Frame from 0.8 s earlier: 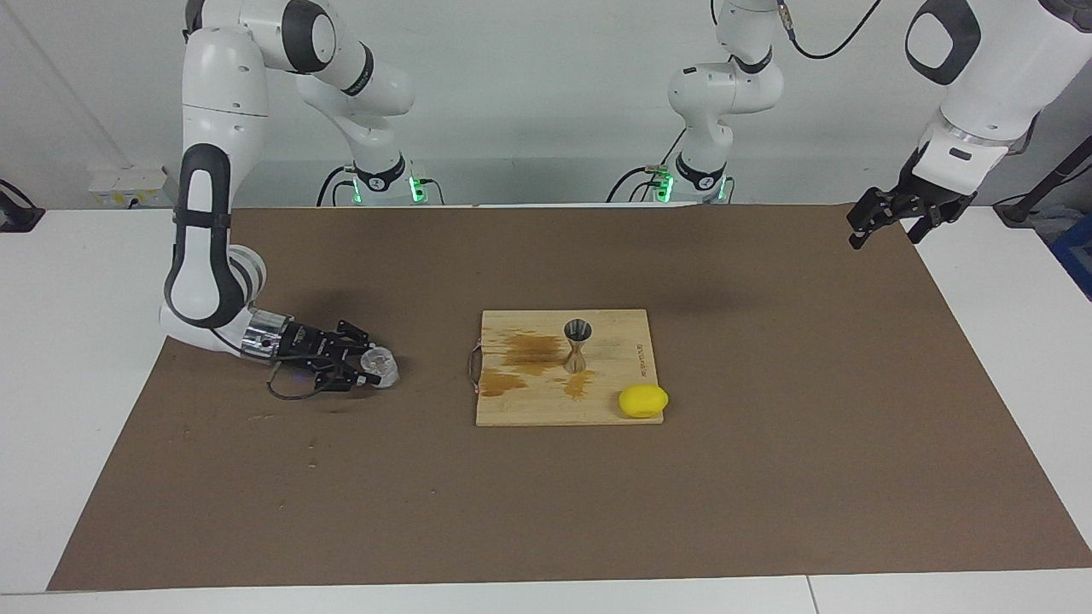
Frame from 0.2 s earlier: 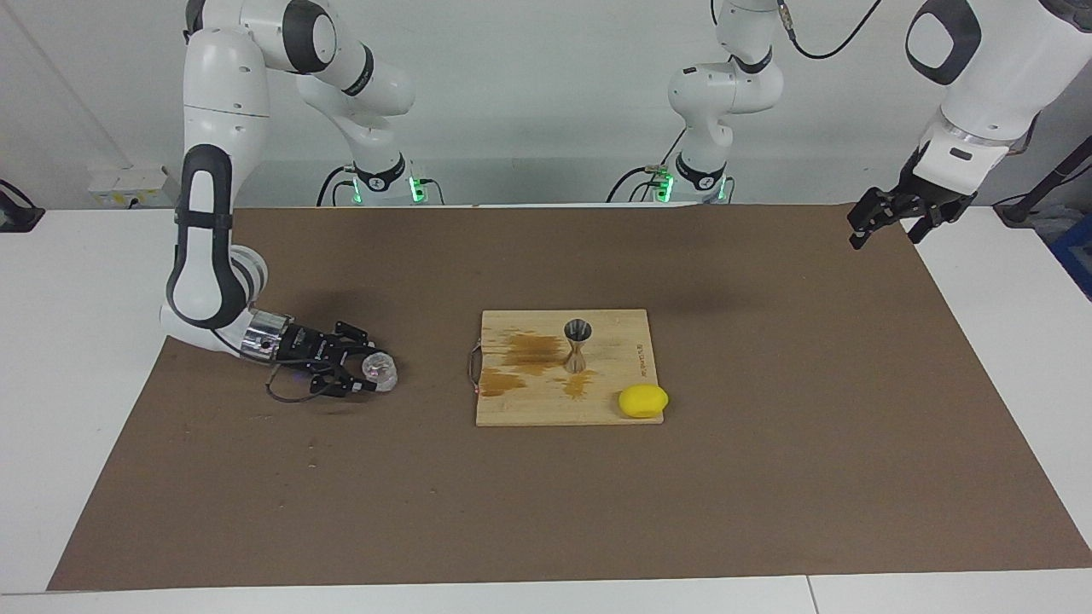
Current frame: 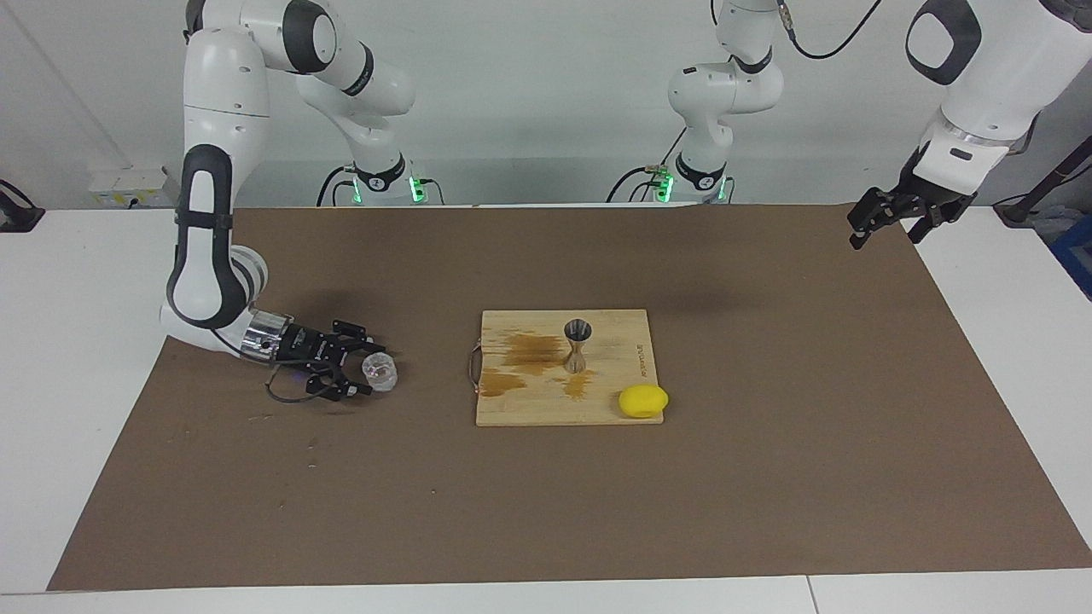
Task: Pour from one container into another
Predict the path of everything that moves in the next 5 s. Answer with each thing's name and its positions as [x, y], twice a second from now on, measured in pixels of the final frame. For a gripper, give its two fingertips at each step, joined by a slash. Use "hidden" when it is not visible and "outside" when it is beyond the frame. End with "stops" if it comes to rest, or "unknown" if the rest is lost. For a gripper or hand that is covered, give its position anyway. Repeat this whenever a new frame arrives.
robot's left gripper: [860, 243]/[913, 238] [860, 243]/[913, 238] [860, 243]/[914, 238] [858, 242]/[912, 236] [864, 220]/[919, 214] stops
robot's right gripper: [385, 354]/[373, 391] [379, 351]/[365, 391] [362, 321]/[347, 363] [341, 295]/[340, 330] [310, 284]/[334, 310] [272, 266]/[319, 279] [230, 216]/[286, 225] [226, 218]/[284, 225] [233, 216]/[296, 223] stops

